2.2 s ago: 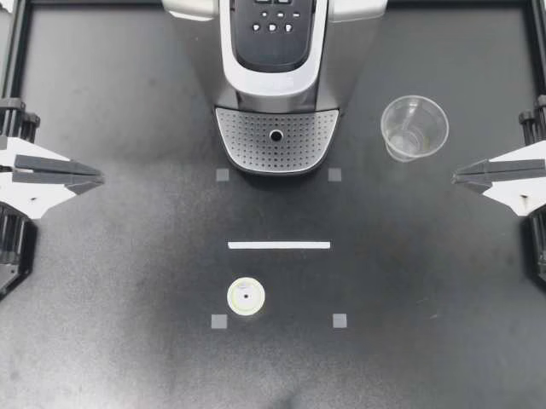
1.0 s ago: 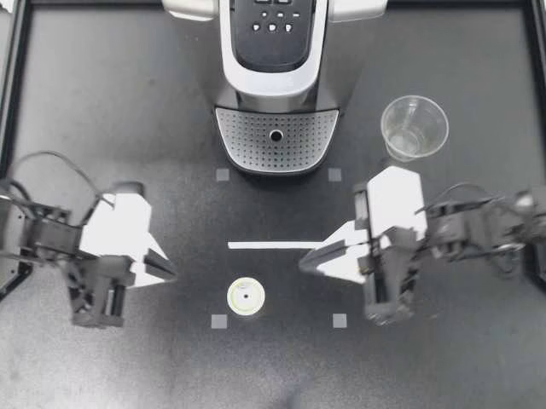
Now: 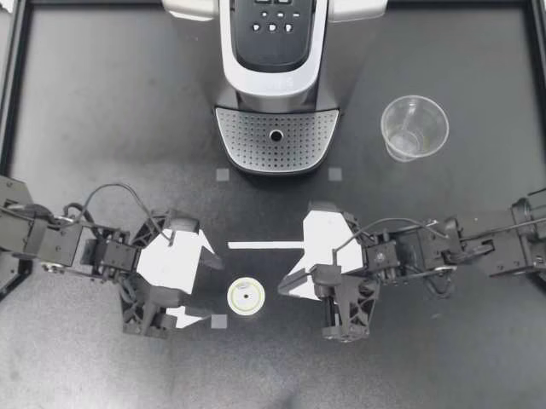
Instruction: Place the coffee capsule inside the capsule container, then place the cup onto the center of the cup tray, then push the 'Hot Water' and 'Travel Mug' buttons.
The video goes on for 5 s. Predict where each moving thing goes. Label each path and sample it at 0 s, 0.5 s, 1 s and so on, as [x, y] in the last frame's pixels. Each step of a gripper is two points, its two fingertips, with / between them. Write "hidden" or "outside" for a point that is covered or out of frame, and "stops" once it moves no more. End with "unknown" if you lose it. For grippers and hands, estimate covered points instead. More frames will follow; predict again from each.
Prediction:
coffee machine lid: [272, 43] [272, 43] [272, 43] [272, 43] [272, 43] [272, 43] [272, 43] [272, 43] [272, 43] [272, 35] [272, 20]
robot's left gripper: [223, 263]/[211, 322] [234, 267]/[222, 325] [248, 272]/[236, 329] [252, 273]/[240, 330] [259, 275]/[248, 330] [259, 285]/[252, 321] [256, 280]/[248, 318] stops
robot's right gripper: [283, 289]/[283, 286] [277, 293]/[277, 289] [272, 295]/[272, 292] [267, 296]/[267, 293] [267, 296]/[267, 293] [267, 296]/[267, 293] [275, 253]/[276, 249] [293, 130]/[294, 127] [303, 97]/[304, 94] [305, 77]/[306, 73] outside

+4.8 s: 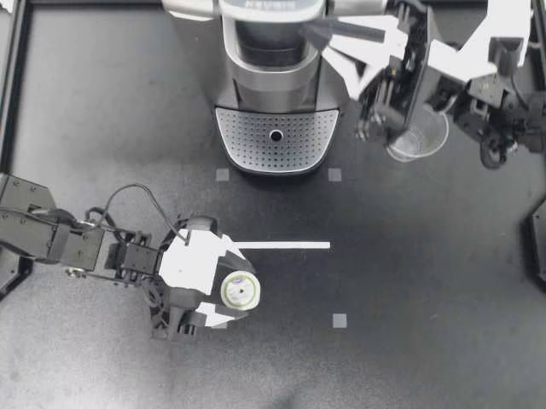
white coffee capsule: [241, 291] [241, 291] [248, 270] [256, 249] [257, 163] [257, 98] [261, 88] [264, 85] [264, 86] [269, 80] [271, 78]
coffee machine lid: [272, 24] [272, 15] [273, 11] [273, 6] stops
robot's left gripper: [254, 277]/[246, 316] [254, 277]/[246, 316] [254, 277]/[247, 316] [270, 246]/[259, 290] [271, 125]/[262, 175] [265, 70]/[262, 122] [271, 68]/[269, 118] [277, 65]/[275, 113] [276, 55]/[273, 118] [276, 53]/[273, 127] [267, 78]/[267, 156]
robot's right gripper: [311, 27]/[312, 24] outside outside outside outside outside outside outside outside outside outside

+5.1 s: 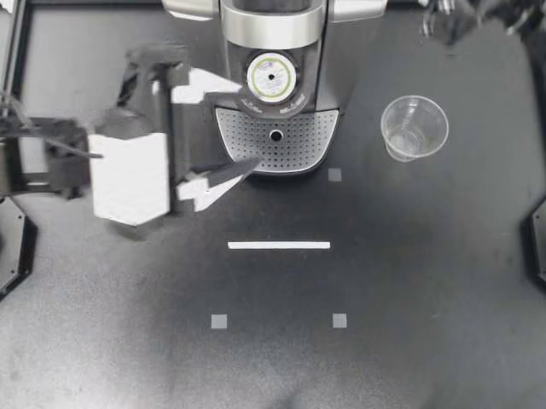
coffee machine lid: [273, 5] [273, 5] [273, 6] [273, 14] [273, 27] [272, 40] stops
robot's left gripper: [258, 87]/[259, 166] [227, 164]/[222, 232] [218, 197]/[209, 255] [216, 196]/[207, 254] [215, 195]/[206, 254] [215, 195]/[206, 254] [215, 195]/[206, 254] [214, 196]/[205, 254] stops
robot's right gripper: outside outside outside outside outside [307, 12]/[308, 10] [330, 26]/[331, 24] [422, 91]/[423, 91] [458, 136]/[460, 136] [465, 126]/[478, 129] [451, 122]/[471, 127]

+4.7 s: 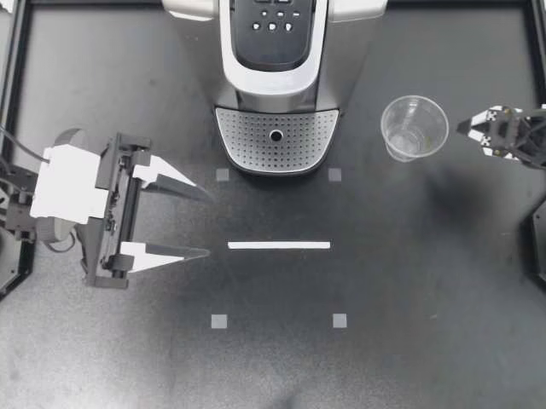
clear plastic cup: [414, 129] [414, 129] [414, 129] [412, 133] [391, 134] [337, 123] [299, 120] [285, 117] [284, 118] stops
robot's left gripper: [212, 201]/[203, 258] [213, 199]/[204, 257] [212, 200]/[203, 257] [213, 200]/[204, 257] [213, 200]/[204, 257] [211, 202]/[202, 258] [208, 204]/[199, 260] [203, 204]/[193, 259] [199, 202]/[190, 258] [197, 201]/[188, 258] [195, 199]/[186, 256]
robot's right gripper: [461, 125]/[480, 130] [446, 123]/[466, 127] [440, 123]/[461, 127] [445, 129]/[450, 130] [435, 127]/[437, 128] [371, 118]/[373, 118] [332, 110]/[334, 111] [318, 108]/[321, 109] [316, 109]/[320, 110] [301, 103]/[324, 109] [331, 107]/[353, 111]

